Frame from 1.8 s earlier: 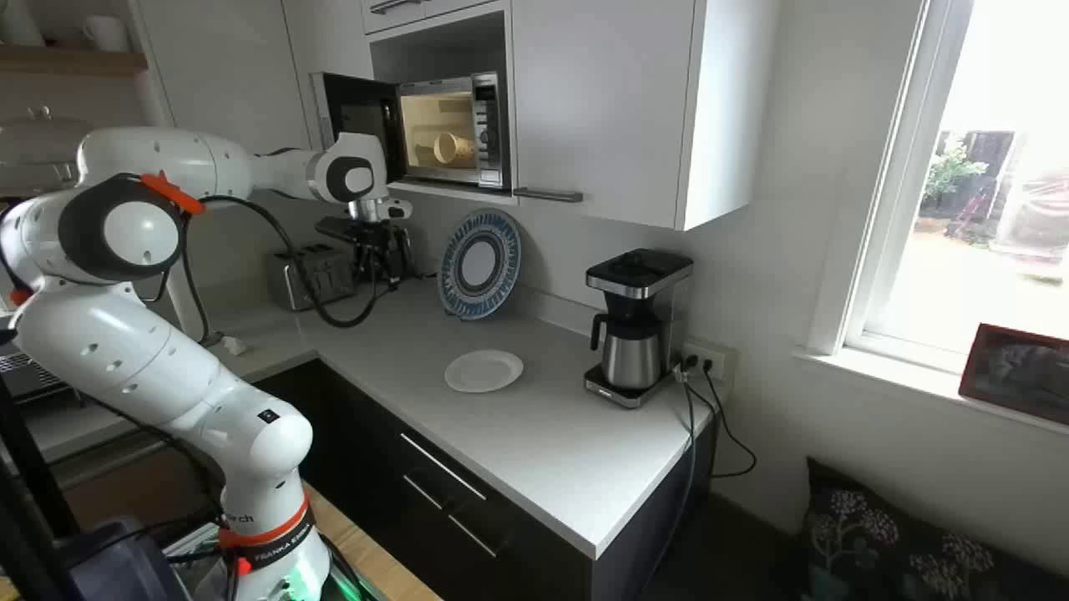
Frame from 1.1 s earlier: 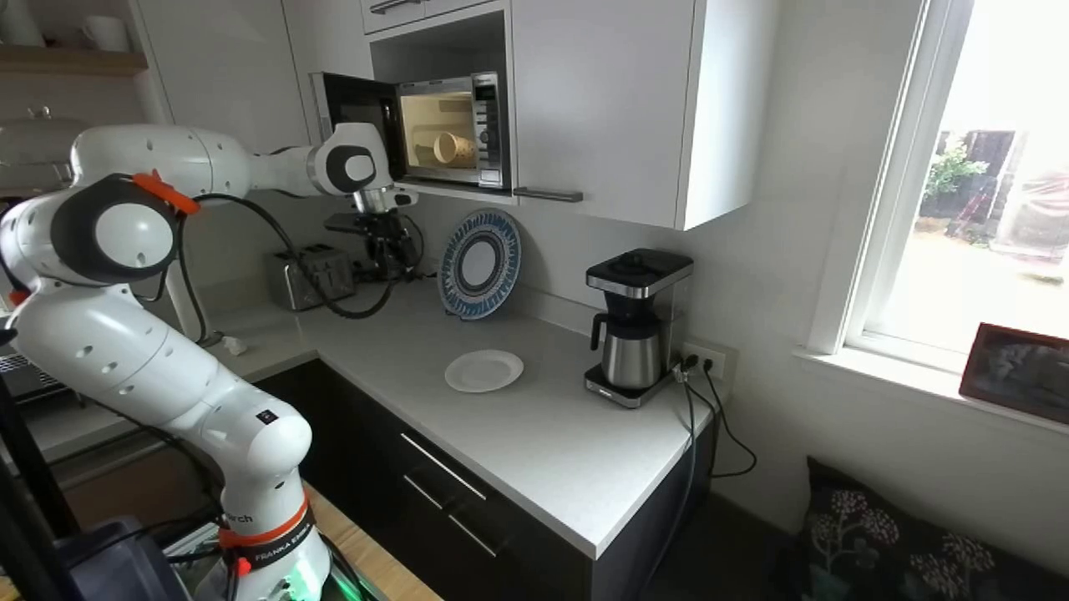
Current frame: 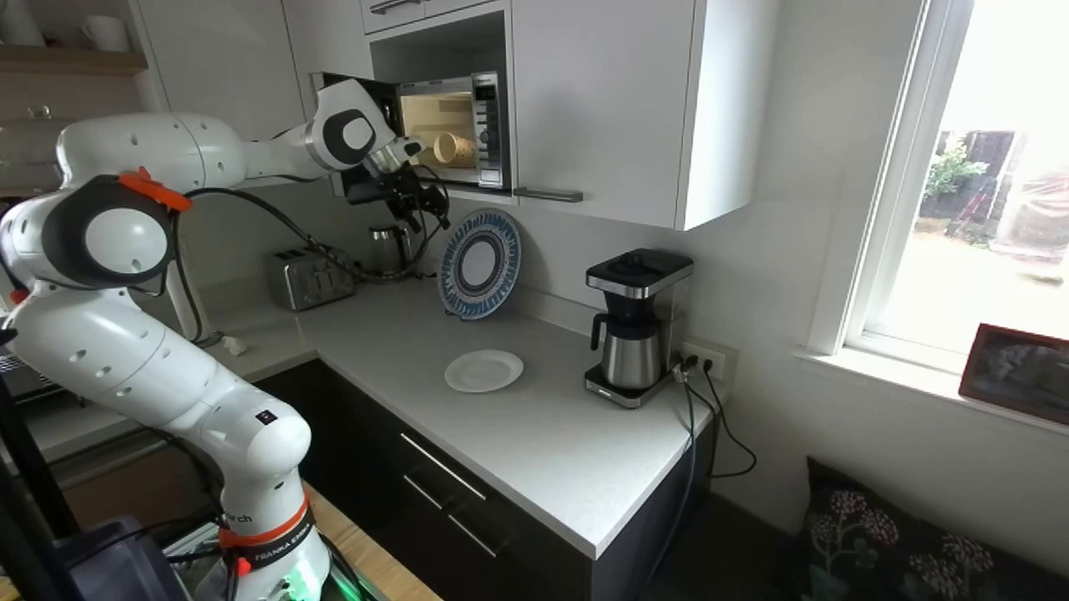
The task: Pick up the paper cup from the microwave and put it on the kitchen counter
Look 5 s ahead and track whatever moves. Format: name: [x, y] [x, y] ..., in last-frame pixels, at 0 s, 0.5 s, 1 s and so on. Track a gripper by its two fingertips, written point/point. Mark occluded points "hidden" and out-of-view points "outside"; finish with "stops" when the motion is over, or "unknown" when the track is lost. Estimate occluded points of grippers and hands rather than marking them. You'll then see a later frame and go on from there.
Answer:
gripper: [448, 227]/[422, 232] [465, 196]/[437, 202] [458, 189]/[430, 192] [456, 189]/[429, 197] [447, 159]/[423, 174] [456, 149]/[433, 163] [457, 142]/[434, 153] [465, 144]/[440, 147] stops

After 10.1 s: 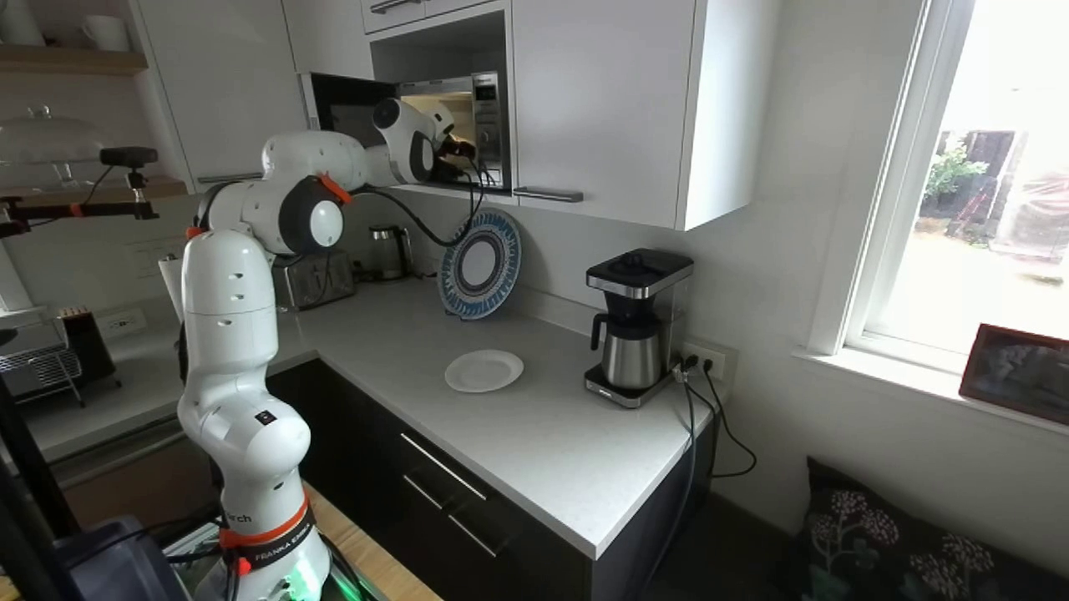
patterned paper cup: [461, 149] [461, 149] [461, 148] [461, 142] [449, 134] [439, 131] [429, 129] [423, 130] [418, 132] [423, 149] [428, 165]
gripper: [473, 156]/[447, 154] [474, 150]/[451, 151] [465, 149]/[457, 149] [459, 142]/[459, 142] [444, 133]/[444, 133] [436, 129]/[435, 129] [429, 128]/[429, 128] [420, 132]/[420, 132] [419, 130]/[419, 130] [413, 126]/[413, 126] [422, 173]/[422, 173]

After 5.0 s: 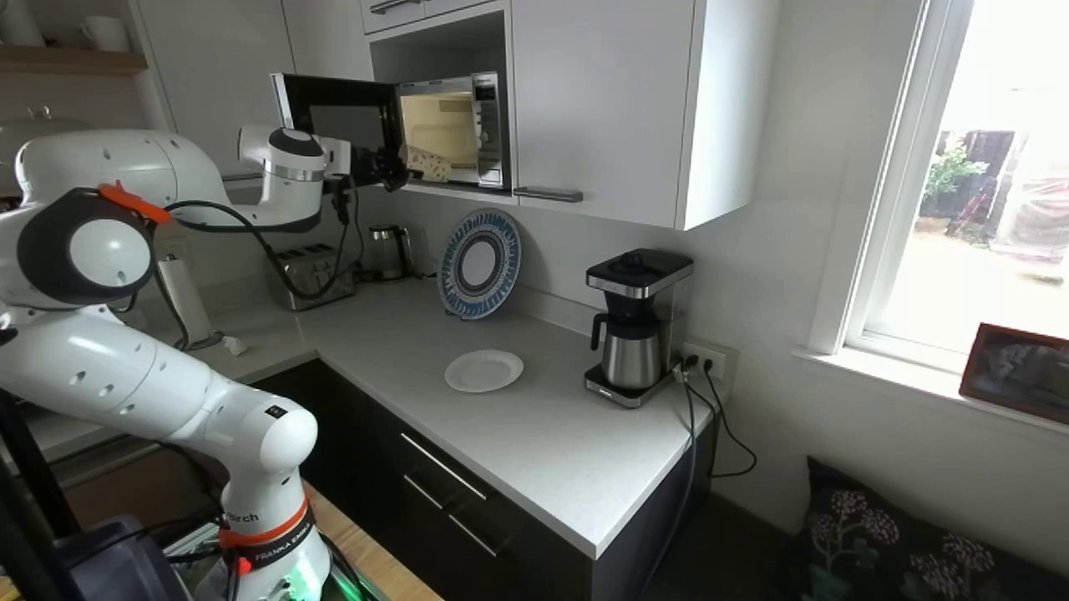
patterned paper cup: [428, 165] [435, 182] [442, 192] [454, 226] [463, 271] [458, 299] [462, 332] [482, 373] [494, 398] [498, 410] [499, 412]
gripper: [422, 173]/[422, 173] [430, 199]/[430, 198] [431, 200]/[431, 199] [448, 230]/[448, 230] [453, 292]/[453, 292] [443, 325]/[444, 324] [454, 335]/[455, 334] [474, 385]/[475, 385] [481, 407]/[482, 406] [482, 412]/[494, 400] [478, 399]/[501, 373]

